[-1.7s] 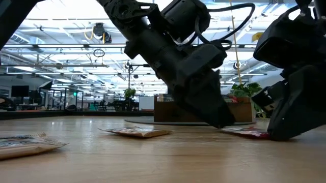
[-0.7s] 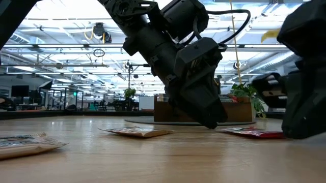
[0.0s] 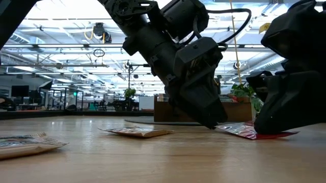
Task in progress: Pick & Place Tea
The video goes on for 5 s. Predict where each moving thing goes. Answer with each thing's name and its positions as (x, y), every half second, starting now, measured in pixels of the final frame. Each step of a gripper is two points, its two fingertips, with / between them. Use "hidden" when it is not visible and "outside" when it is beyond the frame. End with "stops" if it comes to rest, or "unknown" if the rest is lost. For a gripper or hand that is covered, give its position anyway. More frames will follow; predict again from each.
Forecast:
red strawberry tea packet: (255, 131) (247, 132) (246, 131) (248, 131) (248, 131) (249, 132) (251, 132) (250, 127) (245, 120) (229, 70) (227, 62)
robot's left gripper: (216, 130)/(225, 125) (217, 131)/(226, 123) (219, 133)/(225, 124) (228, 125)/(236, 118) (232, 123)/(232, 123) (223, 130)/(225, 129) (223, 129)/(227, 127) (227, 136)/(227, 136) (227, 128)/(227, 128) (217, 55)/(217, 55) (216, 47)/(216, 47)
robot's right gripper: (263, 152)/(263, 152) (271, 178)/(271, 178) (270, 180)/(270, 180) (269, 180)/(269, 180) (266, 176)/(266, 176) (266, 172)/(266, 172) (266, 172)/(266, 172) (260, 160)/(260, 160) (259, 56)/(246, 60) (256, 26)/(243, 36) (251, 41)/(241, 48)

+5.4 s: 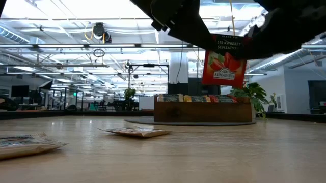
red strawberry tea packet: (227, 61) (228, 60) (231, 58) (228, 70) (225, 86) (230, 97) (228, 104) stops
robot's left gripper: (216, 48)/(216, 48) (212, 48)/(214, 49) (150, 45)/(145, 47) (128, 25)/(127, 24) (128, 38)/(126, 36) (129, 36)/(128, 33) (131, 37)/(129, 35) (130, 40)/(128, 38) (121, 61)/(120, 59) (107, 76)/(106, 74) (101, 81)/(99, 79)
robot's right gripper: (232, 60)/(229, 63) (231, 57)/(231, 57) (234, 51)/(234, 51) (231, 69)/(231, 69) (229, 86)/(229, 86) (232, 96)/(232, 96) (231, 95)/(230, 96) (222, 68)/(220, 72) (223, 44)/(223, 44) (176, 93)/(176, 93) (178, 98)/(178, 98)

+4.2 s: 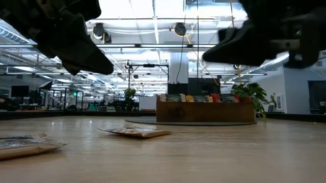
tan tea packet: (137, 132) (137, 132) (137, 132) (137, 132) (137, 132) (137, 132) (132, 131) (124, 130) (125, 123) (123, 126) (129, 83)
robot's left gripper: (114, 71)/(113, 69) (101, 78)/(99, 76) (100, 95)/(98, 93) (106, 100)/(104, 99) (109, 99)/(108, 97) (108, 103)/(108, 101) (107, 112)/(108, 105) (98, 127)/(101, 115) (119, 148)/(123, 136) (112, 133)/(113, 127) (119, 114)/(119, 113)
robot's right gripper: (202, 62)/(201, 62) (172, 91)/(172, 91) (183, 97)/(183, 97) (180, 98)/(180, 98) (194, 79)/(193, 79) (156, 91)/(156, 91) (149, 134)/(149, 134) (147, 155)/(147, 155) (148, 156)/(148, 156) (150, 159)/(150, 159) (151, 139)/(150, 137)

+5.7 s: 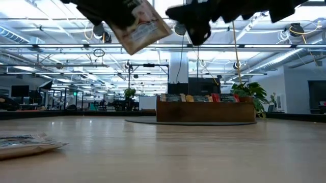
tan tea packet: (137, 22) (145, 28) (151, 34) (158, 51) (164, 47) (166, 41) (160, 45) (154, 49) (162, 64) (173, 81) (174, 97)
robot's left gripper: (135, 23)/(135, 23) (143, 31)/(143, 31) (153, 33)/(153, 32) (143, 31)/(141, 26) (148, 37)/(150, 22) (158, 45)/(162, 31) (162, 42)/(163, 42) (147, 48)/(147, 48) (153, 66)/(153, 66) (167, 81)/(167, 81) (171, 96)/(171, 96)
robot's right gripper: outside/(164, 15) (163, 3)/(155, 26) (155, 32)/(152, 44) (160, 56)/(160, 56) (173, 47)/(173, 47) (171, 48)/(171, 48) (171, 51)/(171, 51) (198, 90)/(194, 94) (234, 60)/(217, 72) (242, 76)/(233, 82) (254, 71)/(246, 77)

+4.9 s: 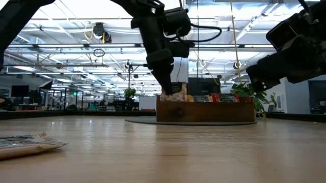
tan tea packet: (174, 96) (173, 101) (173, 104) stops
robot's left gripper: (171, 95)/(171, 95) (169, 99)/(169, 99) (170, 72)/(171, 72) (178, 15)/(178, 14) (132, 48)/(131, 48) (170, 53)/(169, 51) (180, 18)/(178, 14) (193, 11)/(193, 10) (196, 16)/(195, 8) (197, 22)/(196, 15) (195, 25)/(194, 18)
robot's right gripper: (254, 72)/(246, 77) (254, 70)/(246, 76) (254, 62)/(245, 68) (263, 63)/(253, 70) (261, 74)/(248, 79) (253, 77)/(246, 77) outside outside outside outside outside

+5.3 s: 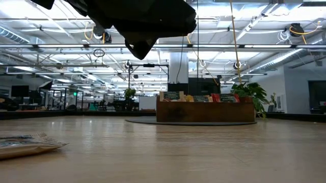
red tea packet with barcode: hidden (317, 130) (296, 129) (286, 130) (290, 128) (289, 122) (246, 56) (208, 9) (203, 0) (214, 0) (222, 2)
red strawberry tea packet: hidden (317, 143) (296, 142) (288, 143) (289, 144) (287, 141) (261, 145) (255, 146) stops
robot's left gripper: (196, 24)/(195, 17) (197, 37)/(197, 30) (228, 78)/(231, 75) (242, 109)/(248, 124) (253, 123)/(259, 139) (262, 121)/(262, 122) (230, 64)/(230, 65) outside outside outside outside
robot's right gripper: outside outside outside (308, 176)/(308, 176) (306, 174)/(306, 174) (296, 160)/(296, 160) (275, 83)/(275, 83) outside (215, 12)/(210, 43) outside/(209, 30) outside/(211, 27)

